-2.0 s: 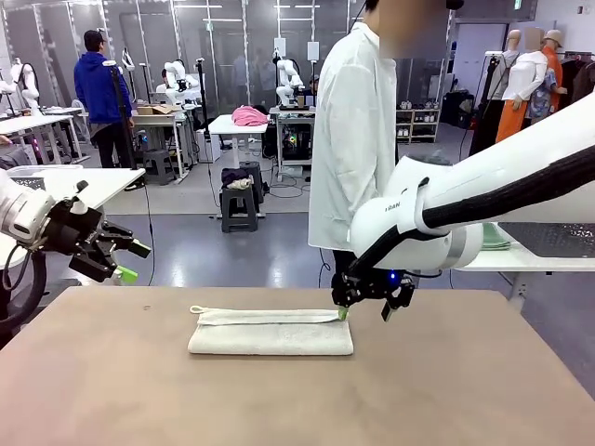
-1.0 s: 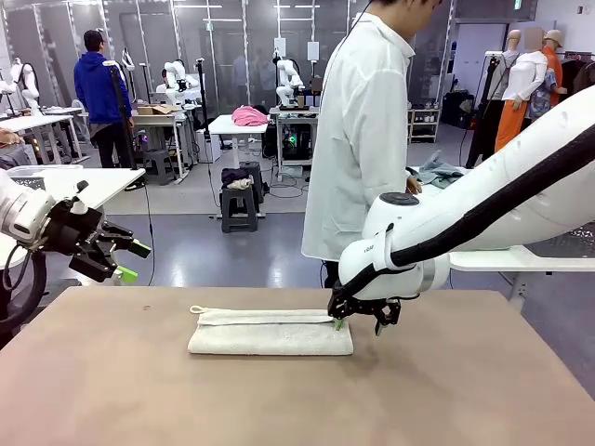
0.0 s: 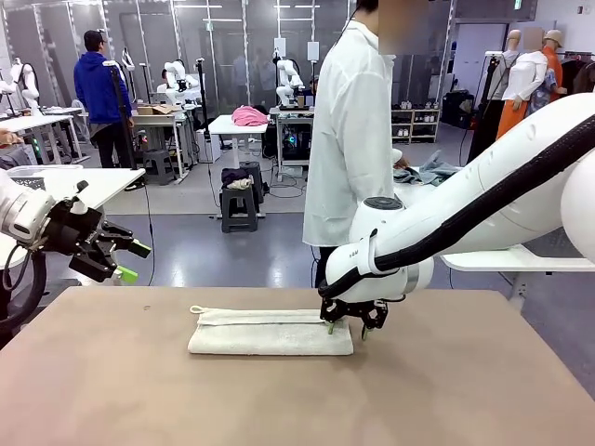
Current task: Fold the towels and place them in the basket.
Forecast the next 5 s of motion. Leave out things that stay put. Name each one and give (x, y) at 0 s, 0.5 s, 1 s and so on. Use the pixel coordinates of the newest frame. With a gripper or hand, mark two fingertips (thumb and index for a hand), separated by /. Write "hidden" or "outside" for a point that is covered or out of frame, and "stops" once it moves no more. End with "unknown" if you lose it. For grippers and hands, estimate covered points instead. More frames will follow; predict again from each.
cream towel: (271, 332) (271, 332) (271, 332) (272, 332) (279, 332) (296, 334) (286, 331) (270, 328) (263, 325) (260, 325) (258, 325)
blue-gray towel: (424, 171) (420, 172) (418, 172) (415, 169) (417, 174) (422, 185) hidden hidden hidden (479, 150) (457, 194)
hand on the left: outside outside outside (421, 160)/(423, 170) (426, 156)/(427, 166) (434, 164)/(435, 175) outside outside (464, 151)/(466, 158) (487, 122)/(491, 130) (458, 184)/(460, 194)
hand on the right: (402, 166)/(409, 167) (404, 168)/(412, 169) (405, 169)/(413, 169) (413, 152)/(419, 152) (414, 148)/(421, 150) (415, 153)/(421, 157) (412, 154)/(417, 156) (411, 145)/(419, 147) (431, 131)/(441, 129) (453, 108)/(460, 110) (426, 159)/(431, 163)
robot's right gripper: (361, 337)/(333, 331) (357, 337)/(333, 333) (352, 336)/(337, 333) (340, 333)/(339, 333) (343, 333)/(342, 333) (369, 334)/(367, 334) (337, 306)/(336, 306) (272, 310)/(271, 311) (249, 306)/(248, 306) (242, 312)/(241, 312) (237, 314)/(222, 317)

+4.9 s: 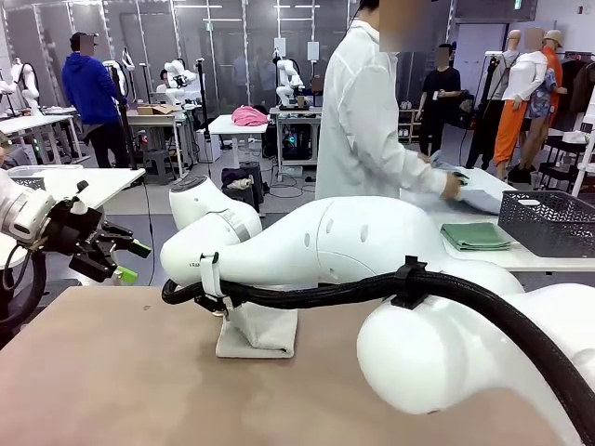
blue-gray towel: (459, 192) (450, 200) (441, 207) (441, 207) (441, 207) hidden hidden hidden hidden hidden hidden
robot's right gripper: (239, 314)/(225, 317) (228, 314)/(204, 319) (260, 274)/(234, 274) (324, 306)/(298, 299) (322, 303)/(296, 296) (322, 303)/(296, 296) (320, 307)/(295, 300) (318, 323)/(294, 315) (312, 325)/(289, 316) (307, 326)/(285, 316) (300, 328)/(284, 321)

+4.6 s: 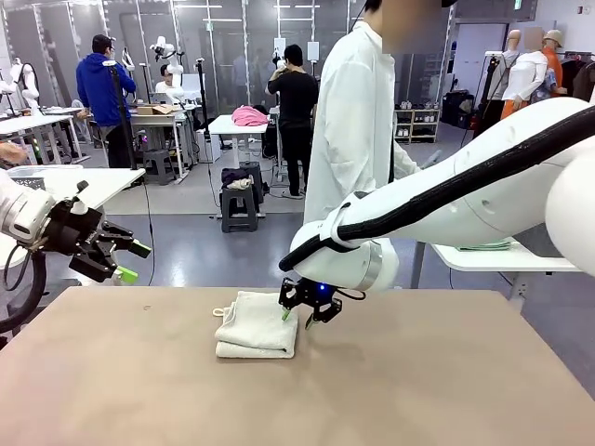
cream towel: (258, 325) (258, 326) (258, 326) (259, 326) (263, 327) (356, 329) (445, 321) (480, 317) stops
blue-gray towel: hidden hidden hidden hidden hidden (430, 200) (456, 196) (473, 204) (474, 221) (476, 228) (478, 228)
hand on the left: outside outside outside outside outside outside (488, 185)/(493, 190) (495, 199)/(500, 207) (493, 222)/(496, 233) (450, 239)/(447, 251) (417, 249)/(409, 259)
robot's right gripper: (306, 326)/(285, 317) (298, 329)/(284, 322) (292, 329)/(290, 328) (292, 330)/(290, 329) (293, 330)/(291, 329) (379, 322)/(377, 321) (488, 314)/(486, 314) (510, 307)/(501, 305) (520, 305)/(496, 300) (527, 280)/(492, 274) (499, 204)/(447, 206)

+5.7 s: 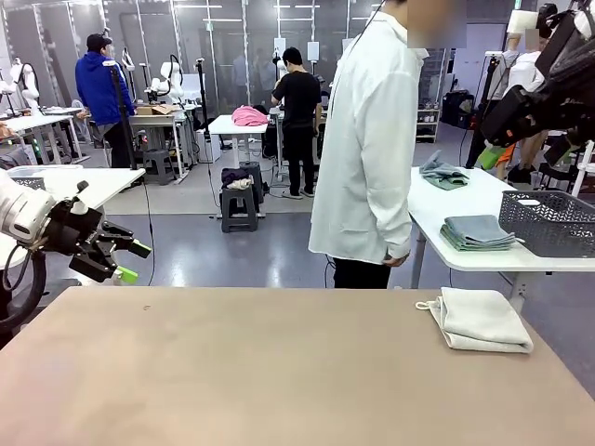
green towel: (446, 178) (446, 178) (446, 178) (443, 163) (403, 167) (321, 204) (281, 226) (273, 313) (268, 368) (267, 365) (266, 364)
blue-gray towel: (443, 173) (443, 173) (443, 174) (440, 178) (441, 185) stops
hand on the left: (406, 256)/(395, 266) (401, 239)/(390, 249) (395, 222)/(385, 232) (418, 170)/(413, 179) (403, 132)/(403, 141) (314, 157)/(312, 165) (241, 180)/(236, 192) (217, 249)/(209, 265) (217, 301)/(210, 315) (237, 302)/(232, 313) (279, 280)/(274, 292)
hand on the right: outside outside (439, 176)/(445, 177) (444, 141)/(451, 141) (412, 122)/(417, 128) (352, 167)/(353, 177) (339, 193)/(337, 208) (356, 252)/(353, 270) (350, 298)/(348, 314) (346, 290)/(344, 302) (364, 253)/(366, 263)

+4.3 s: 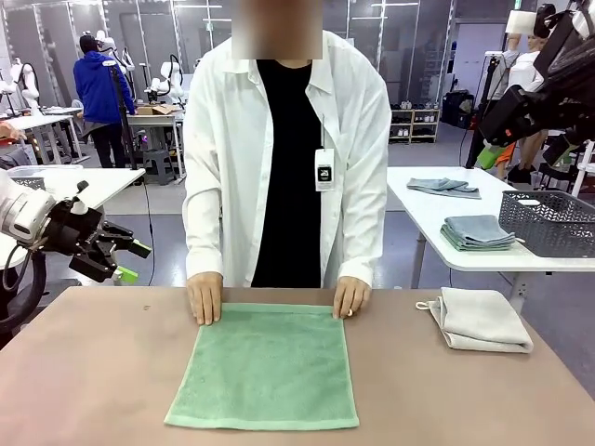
blue-gray towel: (443, 188) (443, 188) (443, 188) (443, 188) (443, 188) hidden hidden hidden hidden (420, 187) (423, 195)
hand on the left: (220, 310)/(216, 321) (262, 289)/(258, 300) (304, 267)/(299, 279) (351, 248)/(348, 260) outside outside outside outside outside (447, 172)/(442, 180) (452, 189)/(444, 197)
hand on the right: (338, 305)/(336, 318) (357, 268)/(357, 279) (376, 231)/(379, 239) (399, 194)/(402, 201) outside outside outside outside outside (427, 145)/(433, 150) (424, 155)/(430, 159)
robot's left gripper: (136, 280)/(149, 255) (136, 280)/(149, 255) (147, 261)/(161, 233) (175, 264)/(183, 233) (188, 329)/(200, 290) (166, 380)/(180, 336) (161, 384)/(176, 340) (153, 398)/(170, 353) (150, 420)/(171, 373) (159, 426)/(177, 381) (165, 424)/(181, 383)
robot's right gripper: (541, 164)/(483, 163) (541, 164)/(483, 163) (485, 155)/(442, 167) (391, 187)/(375, 212) (349, 288)/(348, 327) (355, 340)/(364, 385) (355, 341)/(364, 385) (357, 355)/(368, 404) (353, 381)/(360, 431) (349, 387)/(352, 435) (347, 392)/(349, 435)

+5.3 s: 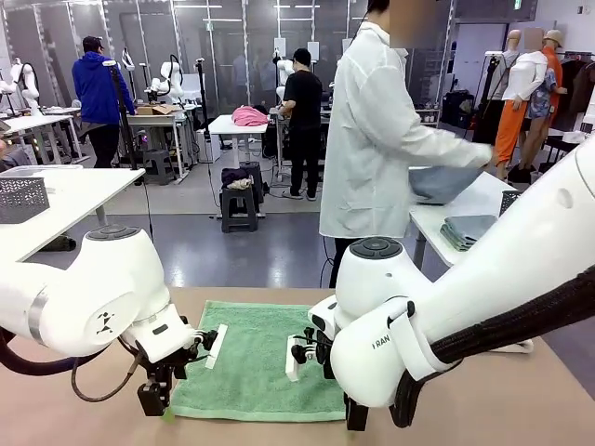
green towel: (265, 361) (265, 361) (265, 361) (265, 361) (265, 361) (266, 362) (266, 362) (267, 362) (267, 348) (267, 334) (269, 326)
blue-gray towel: (442, 182) (507, 140) (488, 160) (469, 181) (450, 201) (445, 200) (445, 200) (446, 200) hidden hidden hidden
hand on the left: (492, 153)/(491, 164) (509, 125)/(513, 138) (484, 150)/(485, 161) (459, 174)/(457, 185) (434, 199)/(429, 209) (454, 184)/(451, 194) (471, 187)/(468, 197) (477, 198)/(474, 208) outside outside outside
hand on the right: outside (471, 111)/(477, 118) outside outside outside (418, 151)/(424, 153) outside outside outside outside (418, 167)/(429, 169)
robot's left gripper: (168, 421)/(183, 382) (171, 417)/(184, 385) (175, 414)/(184, 390) (175, 413)/(183, 394) (180, 405)/(180, 404) (180, 406)/(181, 404) (180, 405)/(181, 403) (180, 404)/(181, 402) (188, 360)/(189, 358) (194, 314)/(194, 313) (205, 294)/(205, 293)
robot's right gripper: (347, 391)/(349, 434) (348, 394)/(350, 429) (348, 397)/(349, 425) (347, 397)/(348, 423) (346, 399)/(348, 422) (346, 408)/(346, 410) (347, 407)/(347, 410) (347, 407)/(347, 410) (343, 371)/(343, 374) (347, 317)/(347, 319) (343, 307)/(343, 309)

